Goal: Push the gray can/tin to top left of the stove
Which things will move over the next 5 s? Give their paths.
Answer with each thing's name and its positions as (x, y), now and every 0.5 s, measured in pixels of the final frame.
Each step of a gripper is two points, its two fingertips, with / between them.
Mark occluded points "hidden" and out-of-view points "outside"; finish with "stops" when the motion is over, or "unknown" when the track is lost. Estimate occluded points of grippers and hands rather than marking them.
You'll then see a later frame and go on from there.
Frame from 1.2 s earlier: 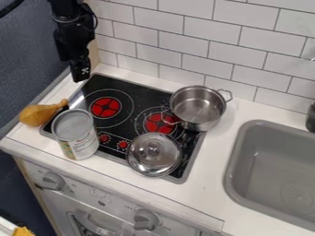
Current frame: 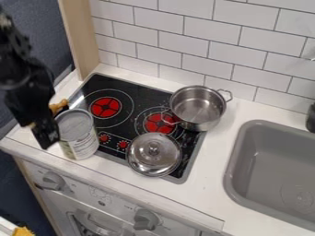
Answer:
gray tin can with label: (76, 134) (76, 134) (75, 134) (78, 125) (81, 116) (90, 105) (104, 92) (117, 83) (124, 78) stops
black robot gripper: (50, 146)/(44, 147) (60, 159)/(54, 160) (69, 171)/(64, 173) (73, 156)/(68, 157) (76, 141)/(71, 142) (86, 127)/(82, 127) (101, 114)/(96, 114) (113, 102)/(109, 102) (121, 95)/(116, 95) (115, 91)/(110, 90) (105, 84)/(101, 83)

